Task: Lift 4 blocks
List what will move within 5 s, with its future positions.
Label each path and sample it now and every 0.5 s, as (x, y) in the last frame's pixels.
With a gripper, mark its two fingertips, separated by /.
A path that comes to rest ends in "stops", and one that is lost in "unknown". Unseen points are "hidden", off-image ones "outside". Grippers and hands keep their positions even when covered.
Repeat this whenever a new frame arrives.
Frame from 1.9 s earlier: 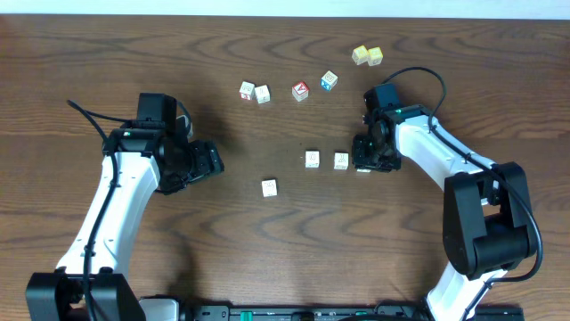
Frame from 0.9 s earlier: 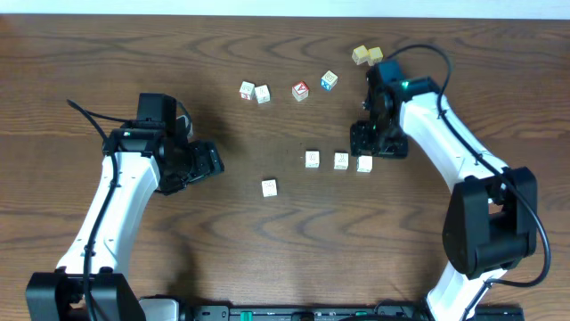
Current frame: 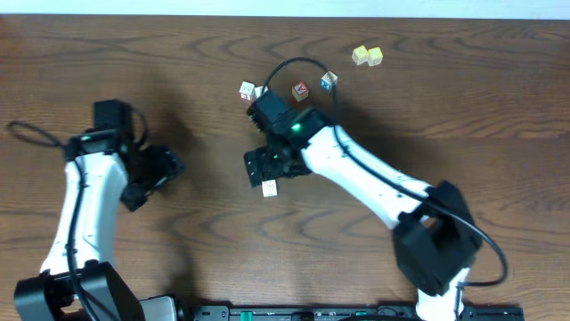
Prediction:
white wooden block: (269, 188) hidden hidden hidden hidden (292, 159) stops
robot's left gripper: (157, 188)/(184, 164) (140, 199)/(165, 172) (140, 200)/(165, 172) (140, 200)/(165, 172) (140, 200)/(165, 172) (140, 200)/(165, 172) (140, 200)/(165, 172) (140, 200)/(165, 172) (157, 190)/(181, 170) (226, 181)/(231, 179) (222, 183)/(246, 173)
robot's right gripper: (254, 176)/(293, 167) (258, 191)/(275, 186) (266, 184)/(276, 182) (281, 159)/(291, 158) (286, 155)/(295, 155) (287, 157)/(298, 158) (285, 156)/(298, 156) (283, 153)/(300, 154) (276, 119)/(319, 117) (381, 124)/(381, 124) (440, 138)/(440, 138)

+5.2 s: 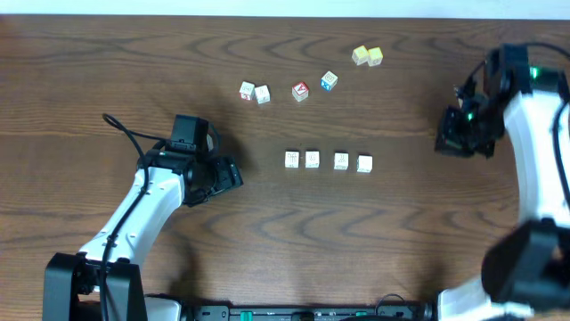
white wooden block: (341, 160) (341, 160) (341, 160) (341, 160) (341, 160) (341, 160) (341, 160) (340, 160) (339, 160) (333, 161) (329, 162)
white wooden block: (364, 163) (364, 163) (364, 163) (364, 163) (364, 163) (362, 163) (357, 163) (355, 163) (354, 163) (346, 164) (342, 164)
robot's left gripper: (219, 185)/(247, 173) (237, 181)/(249, 176) (244, 166)/(247, 165) (244, 143)/(245, 143) (250, 153)/(251, 153) (251, 154)/(252, 153) (262, 155)/(264, 154) stops
robot's right gripper: (434, 148)/(440, 150) (415, 183)/(415, 183) (407, 173)/(407, 173) (394, 175)/(394, 175) (386, 163)/(386, 163) (382, 165)/(382, 165) (367, 163)/(367, 163) (365, 161)/(365, 161) (360, 160)/(360, 160) (355, 163)/(355, 163) (351, 162)/(351, 162)

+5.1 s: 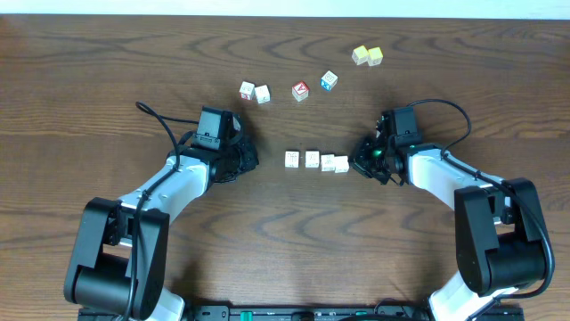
robot's right gripper: (349, 162)/(349, 162) (343, 163)/(343, 163) (341, 163)/(341, 163) (378, 178)/(378, 178) (346, 186)/(346, 186) (330, 191)/(330, 191) (328, 187)/(328, 187) (323, 179)/(323, 179) (321, 174)/(321, 174) (319, 173)/(319, 173) (318, 170)/(318, 170)

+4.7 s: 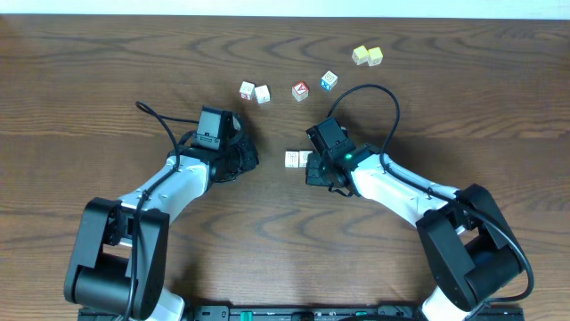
robot's right gripper: (319, 172)/(319, 172) (317, 169)/(317, 169) (320, 175)/(320, 175) (334, 174)/(334, 174) (334, 181)/(334, 181) (334, 177)/(334, 177) (332, 173)/(332, 173) (332, 170)/(332, 170) (331, 167)/(331, 167) (332, 165)/(332, 165) (335, 176)/(335, 176)

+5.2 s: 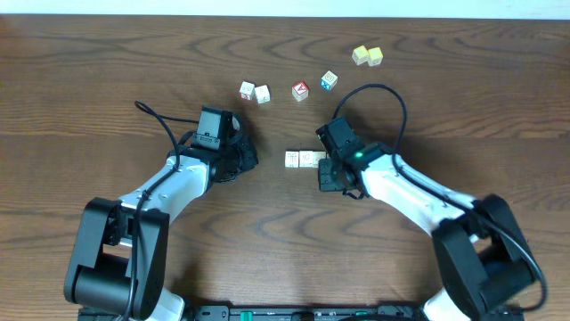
robot's left gripper: (260, 153)/(262, 152) (260, 153)/(262, 152) (260, 153)/(262, 152) (260, 153)/(262, 152) (260, 153)/(262, 152) (260, 153)/(262, 152) (262, 153)/(263, 152) (262, 147)/(264, 146) (272, 154)/(273, 153) (281, 151)/(283, 151) (288, 152)/(289, 152)
robot's right gripper: (334, 178)/(334, 178) (339, 174)/(339, 174) (338, 172)/(338, 172) (338, 171)/(338, 171) (337, 170)/(337, 170) (337, 170)/(337, 170) (340, 170)/(340, 170) (371, 147)/(371, 147) (353, 160)/(353, 160) (348, 161)/(348, 161) (342, 163)/(342, 163)

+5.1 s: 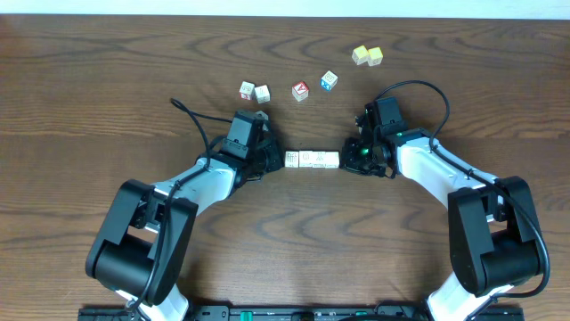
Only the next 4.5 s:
robot's left gripper: (288, 153)/(290, 152) (293, 154)/(294, 154) (288, 153)/(289, 153) (273, 158)/(274, 158) (252, 148)/(254, 148) (274, 149)/(275, 149) (269, 151)/(270, 151) (277, 149)/(278, 149) (279, 153)/(280, 152) (291, 156)/(291, 156)
robot's right gripper: (342, 163)/(342, 163) (342, 162)/(342, 162) (346, 162)/(346, 162) (351, 163)/(351, 163) (357, 162)/(362, 164) (355, 161)/(355, 161) (353, 155)/(353, 155) (343, 159)/(343, 159) stops

